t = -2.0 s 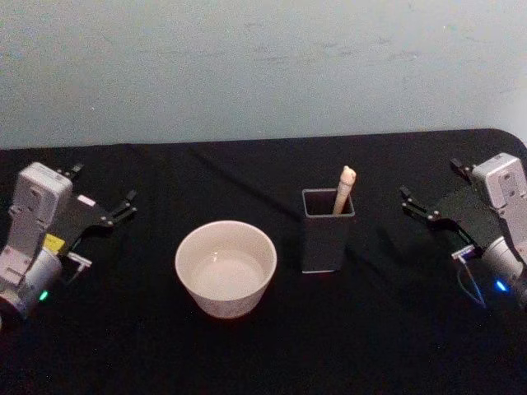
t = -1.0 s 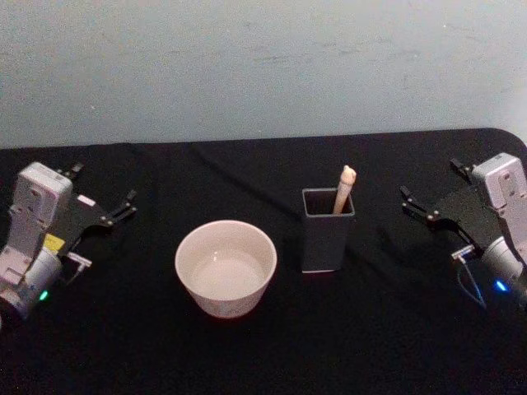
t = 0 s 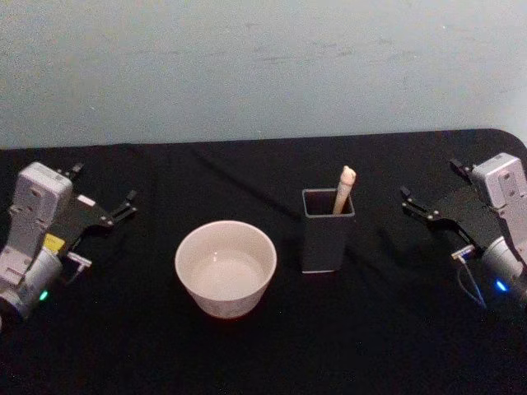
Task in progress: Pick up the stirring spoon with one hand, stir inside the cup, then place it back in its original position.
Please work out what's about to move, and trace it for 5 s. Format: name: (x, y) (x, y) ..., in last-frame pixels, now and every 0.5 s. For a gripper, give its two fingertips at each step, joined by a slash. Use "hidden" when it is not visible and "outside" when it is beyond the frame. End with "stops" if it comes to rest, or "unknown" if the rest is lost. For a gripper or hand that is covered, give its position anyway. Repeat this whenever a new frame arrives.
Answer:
metal spoon with beige handle: (338, 211) (338, 211) (338, 211) (338, 211) (338, 211) (338, 211) (338, 211) (338, 211) (338, 211) (338, 209) (338, 174)
robot's right gripper: (407, 191)/(454, 164) (407, 191)/(454, 165) (404, 188)/(452, 162) (384, 208)/(425, 182) (344, 203)/(383, 177) (324, 189)/(363, 165) (319, 189)/(359, 165) (321, 187)/(356, 166) (331, 181)/(347, 171) (335, 177)/(344, 172) (341, 135)/(350, 129)

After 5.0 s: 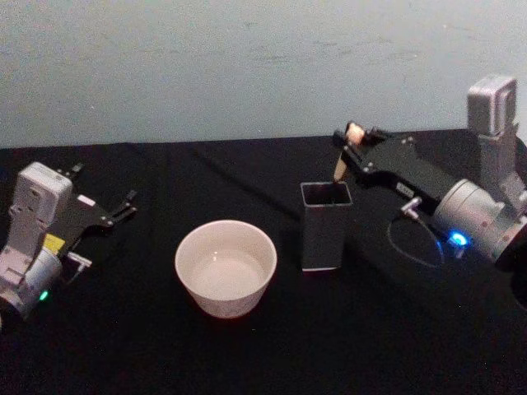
metal spoon with beige handle: (338, 174) (346, 119) (296, 133) (264, 180) (236, 219) (227, 226) (223, 231) (238, 233) (241, 250) (223, 257) (233, 246)
robot's right gripper: (341, 135)/(350, 129) (355, 75)/(365, 69) (302, 89)/(311, 81) (244, 153)/(251, 142) (229, 188)/(235, 178) (216, 198)/(222, 187) (211, 204)/(217, 193) (229, 204)/(235, 193) (234, 224)/(240, 213) (208, 228)/(214, 216) (214, 199)/(221, 188)

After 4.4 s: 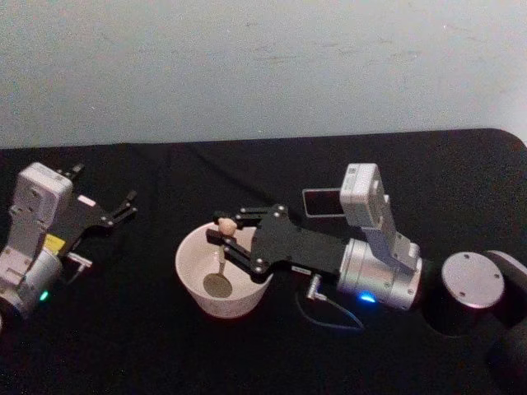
metal spoon with beige handle: (221, 259) (231, 248) (241, 237) (251, 232) (236, 254) (225, 241) (235, 228) (251, 234) (240, 256) (220, 244) (232, 235)
robot's right gripper: (212, 232)/(218, 219) (211, 203)/(218, 193) (225, 195)/(232, 185) (242, 202)/(248, 191) (228, 228)/(234, 217) (210, 212)/(217, 201) (224, 198)/(231, 188) (240, 204)/(247, 194) (229, 226)/(235, 215) (209, 213)/(216, 202) (219, 202)/(226, 192)

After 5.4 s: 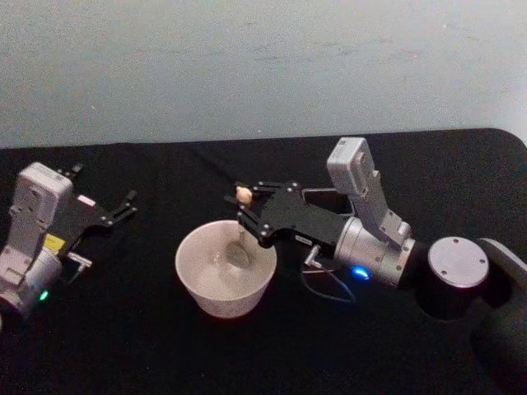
metal spoon with beige handle: (241, 229) (250, 242) (229, 246) (226, 235) (233, 226) (237, 212) (242, 188) (281, 161) (322, 149) (340, 163) (333, 182)
robot's right gripper: (231, 199)/(238, 189) (240, 216)/(247, 206) (217, 227)/(223, 216) (214, 200)/(221, 191) (224, 195)/(231, 186) (225, 191)/(232, 181) (232, 158)/(240, 148) (272, 123)/(280, 112) (331, 106)/(341, 96) (340, 125)/(349, 116) (329, 147)/(338, 139)

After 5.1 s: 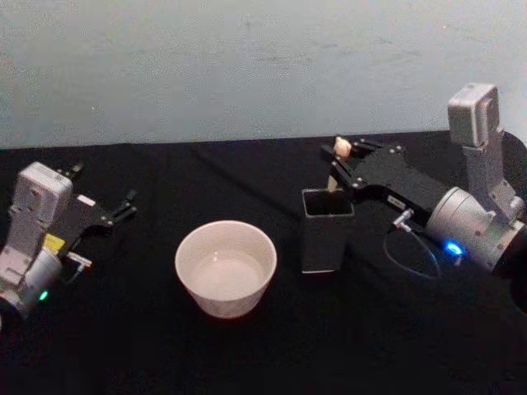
metal spoon with beige handle: (332, 185) (329, 202) (333, 207) (333, 213) stops
robot's right gripper: (328, 150)/(338, 142) (326, 167)/(335, 161) (330, 174)/(339, 168) (331, 181)/(340, 175) (330, 182)/(339, 176) (320, 186)/(346, 170) (313, 191)/(354, 166) (355, 117)/(404, 97) (365, 179)/(411, 159) (362, 191)/(407, 172) (362, 191)/(407, 171)

